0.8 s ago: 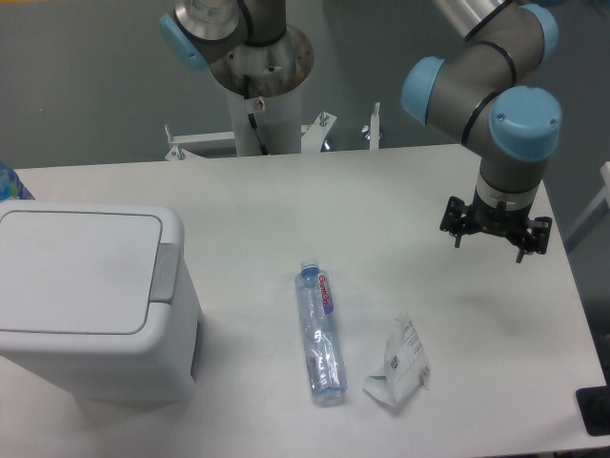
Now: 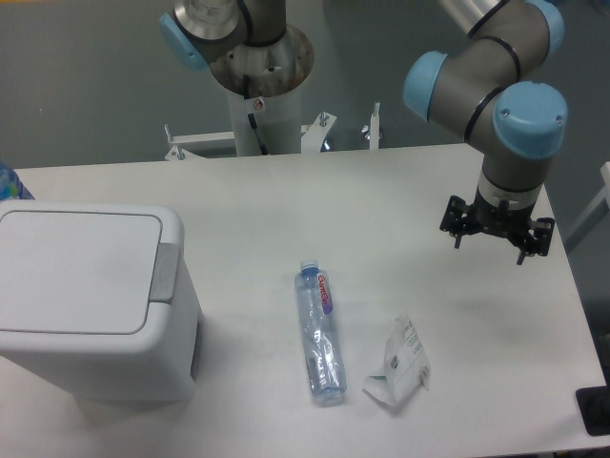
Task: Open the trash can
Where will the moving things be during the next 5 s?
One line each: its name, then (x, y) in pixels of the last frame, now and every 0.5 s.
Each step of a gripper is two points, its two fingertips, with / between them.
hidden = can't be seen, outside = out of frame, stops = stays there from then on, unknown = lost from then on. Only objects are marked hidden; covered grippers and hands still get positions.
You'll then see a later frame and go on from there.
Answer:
white trash can lid: (78, 272) (78, 272) (78, 272) (78, 272) (78, 272) (78, 272) (78, 272) (78, 272) (78, 272) (78, 272) (27, 245)
gripper: (522, 257)/(463, 242) (501, 267)/(443, 258) (483, 285)/(426, 290) (434, 296)/(374, 301) (383, 283)/(315, 284) (292, 294)/(218, 283) (274, 279)/(201, 267) (260, 292)/(188, 276) (248, 293)/(177, 277) (245, 296)/(174, 279) (242, 297)/(172, 281)

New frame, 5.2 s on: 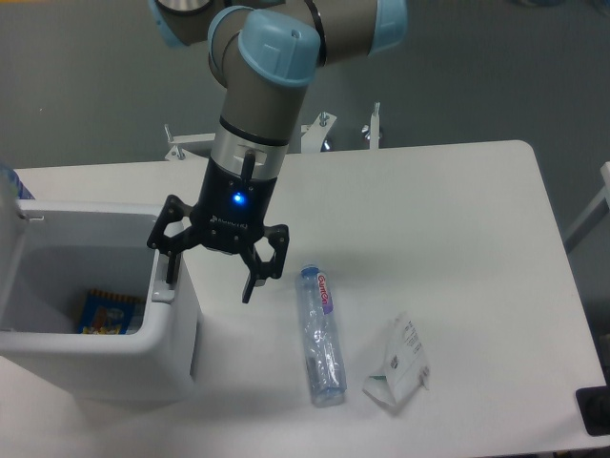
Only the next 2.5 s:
white trash can lid: (2, 232) (2, 238) (3, 244) (3, 250) stops
gripper: (243, 298)/(172, 281) (242, 295)/(171, 278) (377, 306)/(306, 301) (472, 306)/(411, 308) (494, 276)/(434, 276) (492, 271)/(432, 263)

